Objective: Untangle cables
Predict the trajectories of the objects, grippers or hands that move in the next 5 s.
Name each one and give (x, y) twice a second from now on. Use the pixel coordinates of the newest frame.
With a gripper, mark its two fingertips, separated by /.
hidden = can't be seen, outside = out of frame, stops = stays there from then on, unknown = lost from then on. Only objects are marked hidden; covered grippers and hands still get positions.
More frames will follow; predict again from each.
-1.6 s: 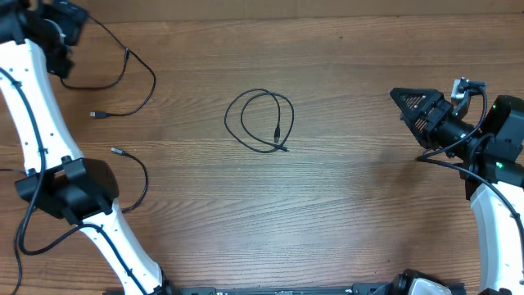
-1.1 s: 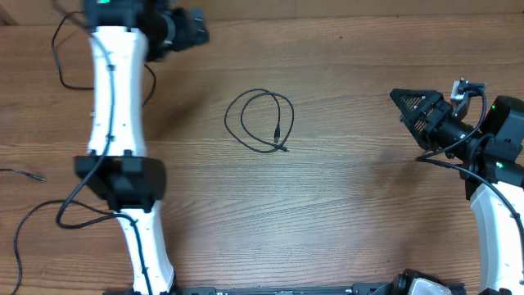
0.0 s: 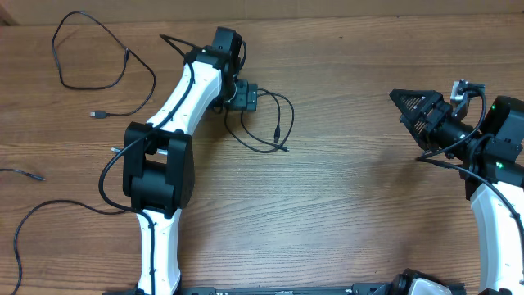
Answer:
coiled black USB cable: (260, 121) (260, 121) (260, 121) (255, 122) (225, 124) (190, 127) (181, 127) stops
robot's left gripper: (212, 101)/(247, 101) (209, 106)/(244, 108) (210, 114)/(243, 119) (196, 120)/(230, 123) (150, 128)/(184, 120) (114, 140)/(146, 123) (109, 136)/(141, 118) (113, 87)/(163, 78) (137, 105)/(188, 97) stops
robot's right gripper: (391, 95)/(401, 114) (391, 95)/(401, 114) (391, 95)/(401, 114) (391, 96)/(400, 115) (391, 96)/(401, 115) (391, 95)/(401, 115) (391, 95)/(402, 115) (387, 105)/(400, 124) (382, 117)/(423, 124) (384, 119)/(428, 123) (384, 119)/(428, 123)

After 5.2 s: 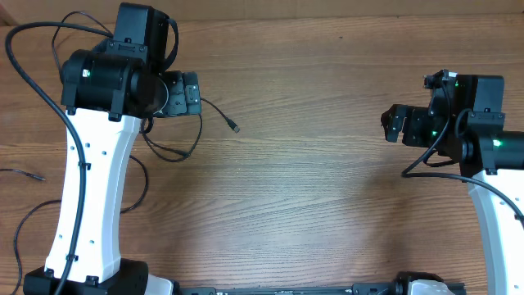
robot's left gripper: (137, 105)/(188, 97) (126, 105)/(179, 97) (114, 99)/(170, 88) (125, 110)/(177, 100) (126, 134)/(171, 127) (121, 161)/(162, 155) (130, 171)/(168, 162) (135, 176)/(176, 168) (134, 173)/(178, 168) (141, 174)/(182, 170) (143, 173)/(186, 171)

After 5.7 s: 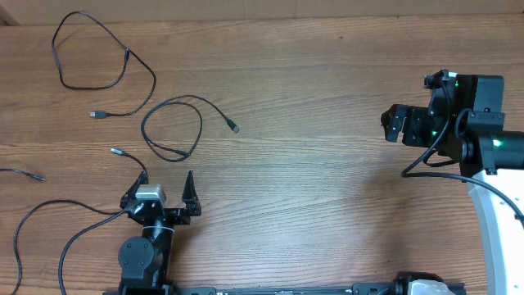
robot's right gripper: (384, 119)/(428, 123) (384, 119)/(428, 123) (385, 118)/(429, 122) (399, 82)/(450, 78) (391, 120)/(443, 108) (380, 152)/(427, 140) (376, 156)/(420, 146) (377, 166)/(420, 161) stops

